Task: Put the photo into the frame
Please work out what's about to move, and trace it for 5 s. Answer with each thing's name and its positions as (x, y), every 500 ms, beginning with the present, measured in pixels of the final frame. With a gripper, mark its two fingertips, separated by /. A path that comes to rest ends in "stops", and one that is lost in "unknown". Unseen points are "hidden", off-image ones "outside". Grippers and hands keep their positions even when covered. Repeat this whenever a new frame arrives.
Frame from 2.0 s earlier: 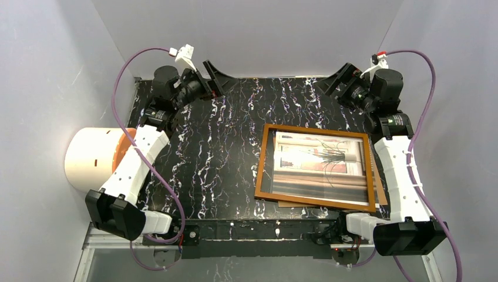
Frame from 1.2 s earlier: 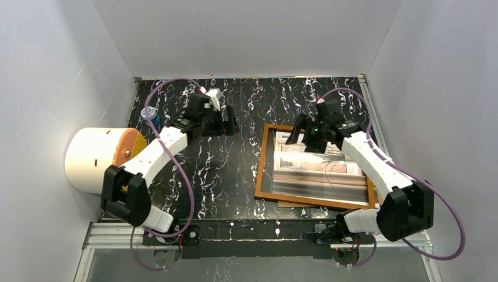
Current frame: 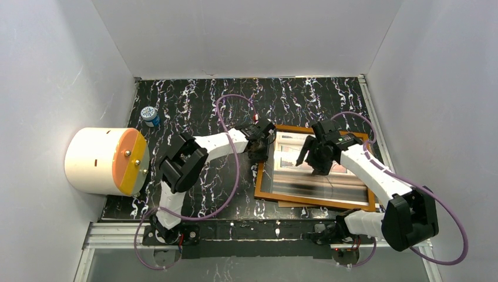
wooden picture frame: (315, 167) (316, 155) (298, 140) (296, 141) (292, 136) (287, 123) (266, 111) (245, 115) (242, 113) (264, 111) (275, 117)
robot's left gripper: (261, 159)/(265, 159) (264, 140)/(267, 140) (247, 132)/(250, 132) (244, 128)/(247, 128) (242, 123)/(245, 122) (218, 93)/(235, 87) (171, 63)/(193, 49) (181, 92)/(202, 79) (185, 120)/(205, 108) (202, 134)/(221, 125) (218, 137)/(235, 129)
robot's right gripper: (297, 164)/(313, 172) (280, 165)/(297, 167) (266, 168)/(284, 159) (274, 175)/(285, 161) (275, 170)/(278, 163) (266, 151)/(270, 145) (240, 118)/(245, 115) (219, 98)/(223, 100) (217, 84)/(219, 88) (261, 77)/(261, 82) (288, 83)/(287, 95)

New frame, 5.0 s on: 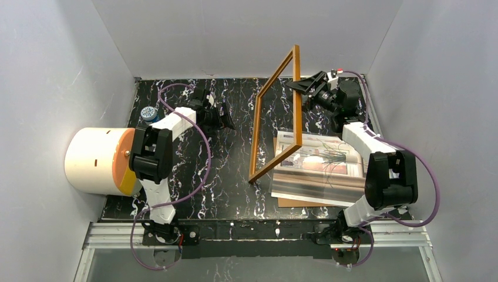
wooden picture frame: (275, 118) (272, 126) (263, 127) (241, 130) (230, 133) (227, 135) (226, 136) (226, 136) (226, 136) (223, 135) (220, 135)
robot's left gripper: (219, 136)/(235, 128) (220, 136)/(237, 128) (210, 131)/(228, 126) (194, 127)/(213, 122) (190, 121)/(210, 116) (190, 123)/(210, 117) (199, 119)/(218, 112) (258, 142)/(275, 139) (270, 159)/(284, 157) (264, 161)/(281, 159) (266, 174)/(280, 172)
robot's right gripper: (287, 84)/(288, 97) (289, 100)/(292, 111) (283, 117)/(285, 120) (251, 124)/(253, 126) (246, 125)/(254, 133) (253, 122)/(268, 129) (283, 113)/(300, 120) (314, 155)/(333, 168) (314, 170)/(330, 184) (313, 172)/(328, 185) (309, 171)/(324, 185)

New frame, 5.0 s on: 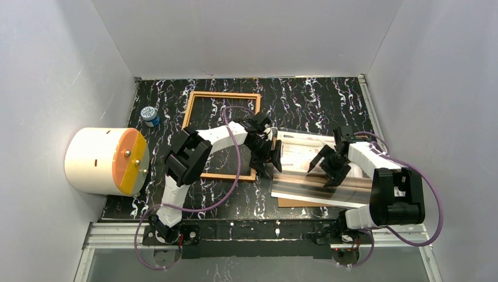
robot's left gripper: (266, 174)/(280, 171) (267, 186)/(281, 182) (270, 185)/(286, 179) (272, 185)/(287, 179) (273, 185)/(285, 180) (275, 177)/(286, 171) (269, 170)/(281, 164) (266, 183)/(285, 179) (269, 193)/(288, 189) (270, 191)/(286, 185) (273, 183)/(286, 175)
robot's right gripper: (309, 171)/(324, 185) (301, 170)/(315, 185) (297, 170)/(309, 186) (296, 170)/(308, 187) (296, 171)/(308, 187) (296, 171)/(307, 187) (291, 164)/(303, 178) (317, 160)/(335, 172) (315, 173)/(332, 187) (307, 175)/(322, 191) (302, 178)/(317, 195)

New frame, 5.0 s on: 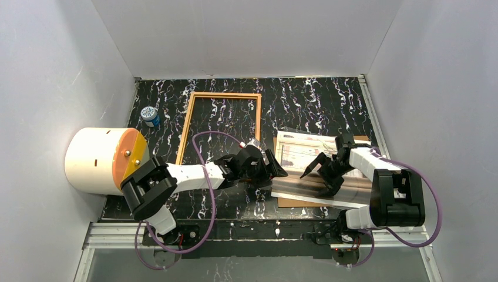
clear plastic sheet: (322, 165) (322, 165) (315, 154) (304, 136) (289, 128) (278, 128) (272, 129) (265, 129) (264, 115) (258, 89) (245, 104)
robot's left gripper: (273, 182)/(286, 174) (278, 183)/(288, 176) (283, 177)/(283, 177) (279, 139)/(279, 139) (249, 110)/(249, 110) (240, 110)/(240, 110) (237, 109)/(237, 109) (229, 107)/(234, 98) (201, 78)/(217, 62) (179, 82)/(197, 66) (175, 115)/(195, 105)
robot's right gripper: (302, 178)/(316, 195) (302, 179)/(316, 196) (305, 174)/(321, 189) (309, 136)/(327, 147) (269, 137)/(290, 131) (257, 152)/(275, 135) (272, 142)/(279, 136) (274, 135)/(274, 135) (269, 123)/(269, 123) (261, 82)/(261, 82) (266, 97)/(266, 97)

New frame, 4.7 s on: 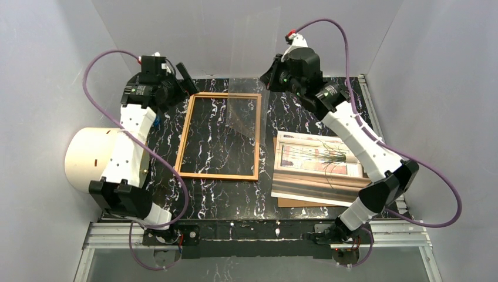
clear plastic sheet: (252, 78) (239, 128) (231, 129) (230, 128) (228, 127) (226, 126) stops
robot's left gripper: (178, 103)/(197, 89) (180, 127)/(193, 122) (175, 140)/(186, 137) (184, 143)/(187, 142) (183, 145)/(192, 141) (178, 133)/(183, 131) (181, 131)/(184, 130) stops
robot's right gripper: (263, 77)/(263, 77) (260, 109)/(260, 109) (254, 115)/(254, 115) (250, 111)/(250, 111) (245, 108)/(245, 108) (242, 107)/(242, 107) (240, 106)/(240, 106) (239, 105)/(239, 105) (239, 108)/(239, 108) (241, 108)/(241, 108) (246, 118)/(246, 118)

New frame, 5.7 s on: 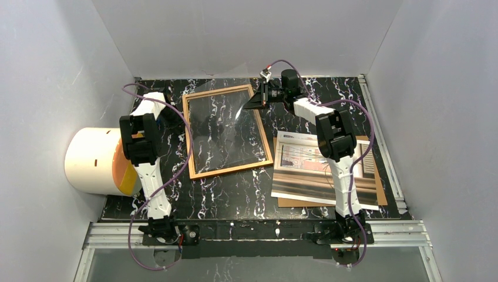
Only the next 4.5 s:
clear plastic sheet: (223, 121) (224, 124) (224, 125) (224, 126) (225, 127) (226, 128) (229, 128) (230, 129) (231, 125) (231, 124)
robot's left gripper: (183, 133)/(185, 132) (183, 133)/(186, 132) (183, 133)/(186, 132) (183, 133)/(186, 132) (184, 133)/(186, 131) (185, 132)/(188, 130) (188, 130)/(191, 128) (188, 131)/(191, 129) (189, 132)/(194, 128) (189, 129)/(194, 125)
robot's right gripper: (244, 106)/(244, 106) (244, 109)/(244, 109) (244, 111)/(244, 111) (244, 112)/(244, 112) (245, 115)/(245, 115) (248, 116)/(248, 116) (248, 117)/(250, 121) (249, 124)/(249, 124) (248, 115)/(248, 115) (247, 113)/(247, 113)

